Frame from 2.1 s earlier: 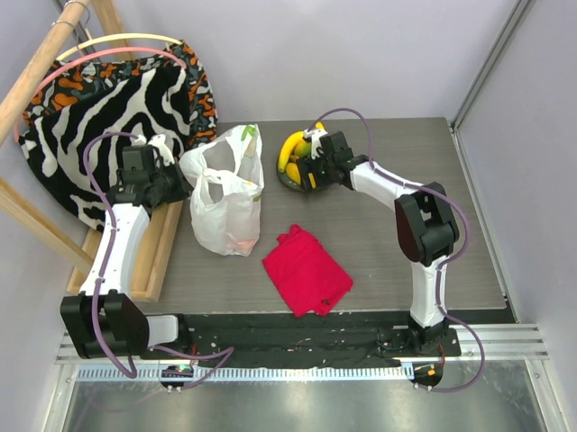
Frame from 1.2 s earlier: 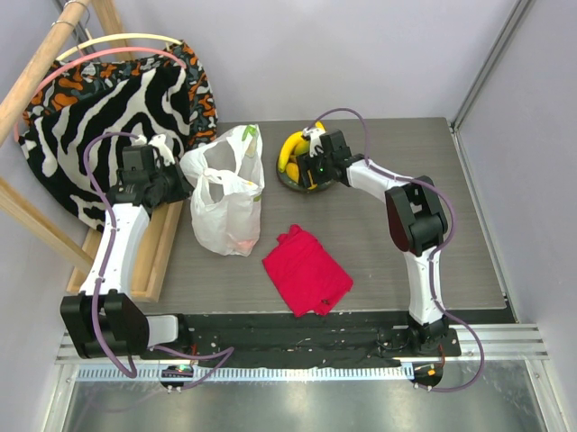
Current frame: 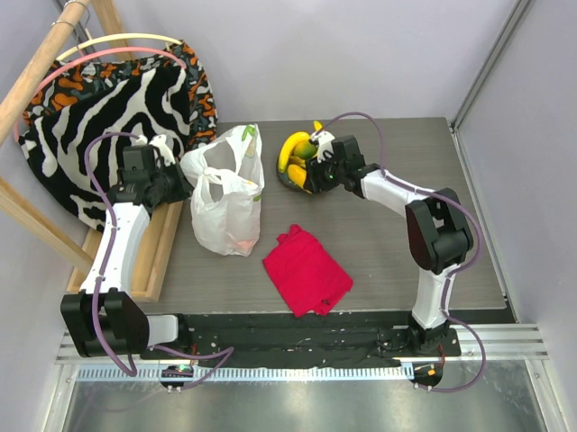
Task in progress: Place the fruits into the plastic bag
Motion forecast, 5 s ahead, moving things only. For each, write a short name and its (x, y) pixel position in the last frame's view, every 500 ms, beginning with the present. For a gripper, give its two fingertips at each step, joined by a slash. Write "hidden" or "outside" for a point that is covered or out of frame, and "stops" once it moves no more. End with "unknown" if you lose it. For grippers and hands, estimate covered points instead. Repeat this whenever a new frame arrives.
white plastic bag: (226, 192) (227, 192) (227, 192) (228, 196) (229, 202) (231, 204) (235, 200) (237, 200) (237, 201) (242, 201) (247, 200)
long orange-yellow fruit: (300, 177) (293, 168) (265, 136) (238, 173) (235, 200) (233, 209) (235, 202) (236, 206) hidden hidden hidden
robot's right gripper: (306, 187)/(317, 181) (301, 184)/(313, 178) (268, 147)/(280, 138) (242, 190)/(252, 179) (249, 217)/(258, 205) (246, 219)/(256, 208) (243, 213)/(253, 202) (246, 217)/(259, 204) (242, 220)/(257, 203) (246, 183)/(263, 172) (263, 168)/(278, 162)

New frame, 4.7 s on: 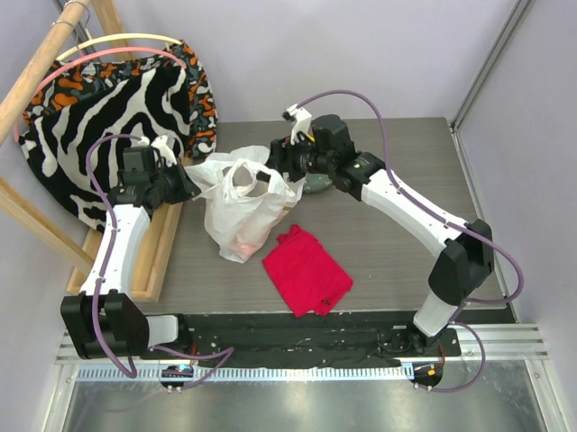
large banana bunch: (317, 150) (317, 150) (317, 150) (317, 150) (317, 150) (317, 150) (321, 152) (327, 154) (334, 157) (320, 153) (295, 142)
robot's right gripper: (257, 177)/(273, 168) (270, 167)/(284, 161) (298, 137)/(321, 130) (325, 139)/(348, 140) (324, 140)/(344, 144) (319, 148)/(338, 152) (316, 151)/(333, 155) (322, 152)/(335, 156) (335, 156)/(348, 160) (341, 167)/(355, 170) (344, 134)/(359, 137)

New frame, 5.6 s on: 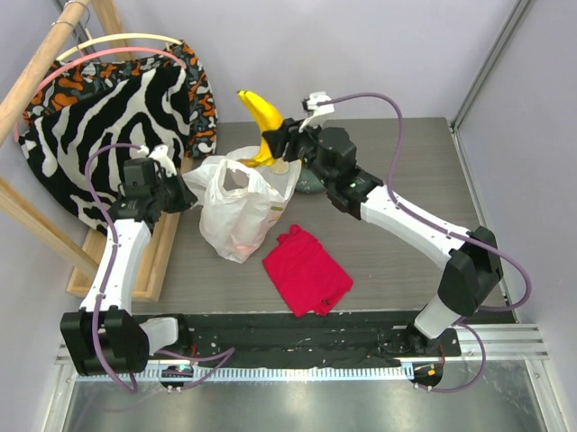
white plastic bag: (243, 202) (243, 209) (242, 217) (243, 217) (245, 210) (244, 211) (245, 211) (247, 212) stops
large banana bunch: (264, 130) (253, 171) (245, 215) (247, 220) (244, 203) (243, 208) (247, 213) (258, 220) (259, 213) stops
robot's right gripper: (267, 131)/(282, 128) (251, 194)/(263, 184) (249, 233)/(258, 221) (257, 221)/(269, 211) (248, 204)/(260, 195) (247, 213)/(259, 205) (243, 221)/(265, 205) (242, 215)/(264, 199) (255, 190)/(274, 181) (264, 195)/(279, 180) (314, 156)/(340, 154)

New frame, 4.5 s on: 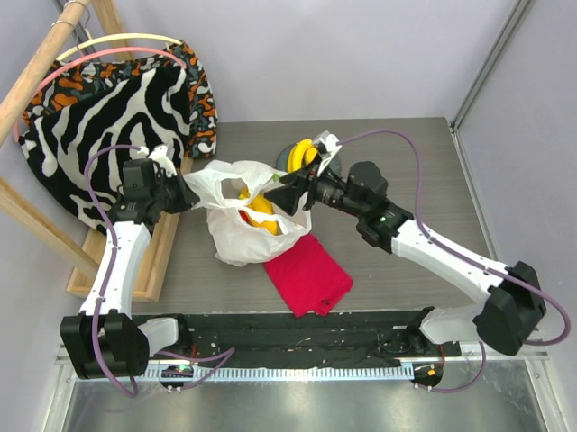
round yellow-green mango: (315, 158) (315, 158) (315, 158) (315, 158) (315, 158) (316, 159) (319, 162) (326, 164) (327, 157) (318, 143) (299, 153)
robot's left gripper: (198, 197)/(198, 197) (192, 197)/(193, 197) (175, 199)/(176, 199) (174, 200)/(174, 200) (174, 200)/(174, 200) (177, 200)/(177, 199) (179, 199)/(179, 199) stops
robot's right gripper: (266, 193)/(281, 178) (319, 154)/(345, 153) (324, 159)/(349, 159) (312, 161)/(336, 159) (306, 160)/(330, 158) (305, 161)/(328, 159) (308, 164)/(328, 162) (318, 174)/(340, 172) (324, 149)/(348, 148) (310, 149)/(332, 141) (290, 165)/(309, 153)

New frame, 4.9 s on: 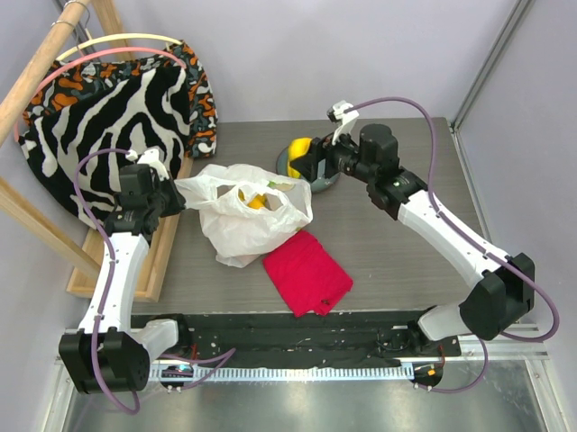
round yellow-green mango: (301, 150) (287, 168) (275, 186) (264, 202) (256, 211) hidden (255, 208) stops
robot's right gripper: (293, 162)/(312, 150) (280, 182)/(298, 166) (269, 200)/(285, 181) (263, 222)/(277, 204) (256, 232)/(272, 216) (257, 235)/(277, 217) (255, 230)/(275, 212) (256, 210)/(273, 193) (262, 195)/(280, 180) (311, 151)/(331, 149) (296, 163)/(318, 164)

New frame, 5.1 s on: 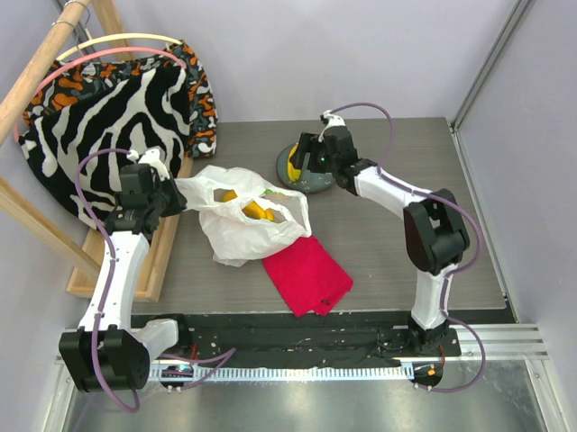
white plastic bag: (248, 214) (248, 214) (248, 214) (248, 214) (248, 214) (248, 214) (248, 216) (243, 220) (239, 225) (237, 229) (236, 229)
large banana bunch: (249, 207) (249, 207) (249, 207) (249, 207) (249, 207) (249, 207) (250, 209) (251, 217) (253, 228) (253, 233) (249, 227)
small banana bunch: (298, 159) (298, 159) (298, 160) (305, 160) (311, 144) (300, 141) (276, 178) (260, 214) (255, 243) (255, 259) (255, 260)
robot's right gripper: (291, 160)/(313, 161) (287, 168)/(309, 171) (286, 163)/(303, 165) (294, 167)/(303, 168) (303, 151)/(313, 151) (291, 149)/(297, 145) (269, 199)/(273, 193) (258, 233)/(262, 224) (261, 260)/(266, 251) (258, 282)/(263, 271) (260, 261)/(266, 252)

